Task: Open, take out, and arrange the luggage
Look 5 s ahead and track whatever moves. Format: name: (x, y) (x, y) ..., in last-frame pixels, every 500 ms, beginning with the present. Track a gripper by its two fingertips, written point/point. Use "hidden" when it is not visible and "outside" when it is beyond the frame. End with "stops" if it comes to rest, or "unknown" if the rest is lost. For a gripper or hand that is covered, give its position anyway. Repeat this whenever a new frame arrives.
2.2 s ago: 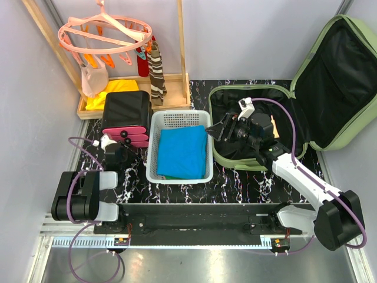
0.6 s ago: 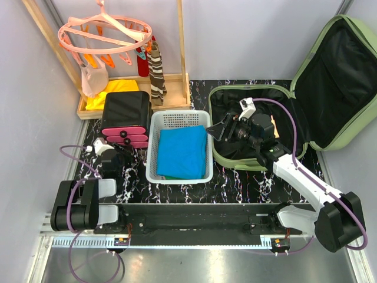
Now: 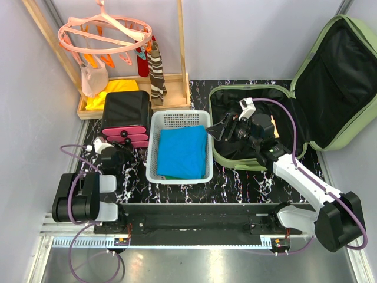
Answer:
beige cosmetic tube: (274, 127) (274, 127) (274, 127) (274, 127) (274, 127) (274, 127) hidden (274, 127) (274, 127) (275, 127) (258, 126)
robot's left gripper: (128, 148)/(131, 144) (131, 148)/(134, 144) (130, 151)/(133, 147) (129, 156)/(132, 153) (127, 159)/(130, 155) (127, 160)/(130, 156) (126, 163)/(130, 157) (117, 167)/(126, 153) (107, 147)/(121, 134) (102, 136)/(118, 124) (102, 135)/(118, 124)
robot's right gripper: (207, 130)/(217, 130) (207, 130)/(217, 130) (207, 129)/(217, 129) (207, 129)/(217, 130) (207, 131)/(217, 131) (207, 131)/(217, 131) (210, 133)/(221, 133) (245, 118)/(259, 122) (267, 118)/(275, 120) (273, 127)/(280, 128) (275, 126)/(275, 126)

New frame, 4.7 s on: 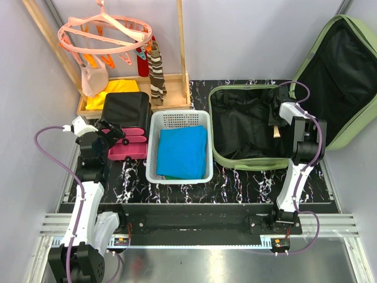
beige cosmetic tube: (276, 127) (242, 125) (207, 123) (195, 137) (194, 140) (188, 144) (153, 146) (126, 149) (128, 151) stops
robot's left gripper: (102, 136)/(118, 124) (101, 123)/(119, 114) (160, 123)/(173, 124) (178, 126)/(187, 126) (188, 128)/(194, 128) (192, 129)/(193, 129) (158, 129)/(159, 128) (113, 147)/(113, 145) (114, 147)/(114, 145) (115, 148)/(115, 146) (115, 149)/(115, 142)
robot's right gripper: (275, 126)/(279, 127) (270, 117)/(271, 117) (208, 119)/(209, 119) (194, 137)/(194, 137) (193, 139)/(193, 139) (192, 144)/(192, 143) (191, 147)/(198, 139) (194, 142)/(203, 132) (197, 143)/(207, 133) stops

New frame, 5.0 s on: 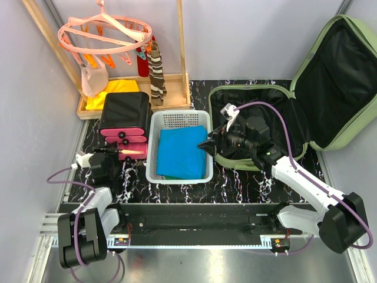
robot's left gripper: (115, 149)/(115, 142) (104, 146)/(108, 132) (109, 157)/(113, 143) (116, 154)/(118, 144) (118, 145)/(120, 139) (119, 144)/(121, 138) (114, 148)/(116, 143) (120, 153)/(122, 149) (122, 148)/(123, 144) (117, 150)/(120, 140) (102, 139)/(111, 128)
robot's right gripper: (198, 145)/(208, 135) (198, 146)/(208, 135) (199, 146)/(208, 134) (199, 146)/(209, 135) (199, 147)/(209, 135) (199, 148)/(209, 137) (199, 149)/(208, 138) (199, 149)/(209, 138) (199, 149)/(208, 138) (200, 144)/(211, 135) (232, 123)/(245, 124)

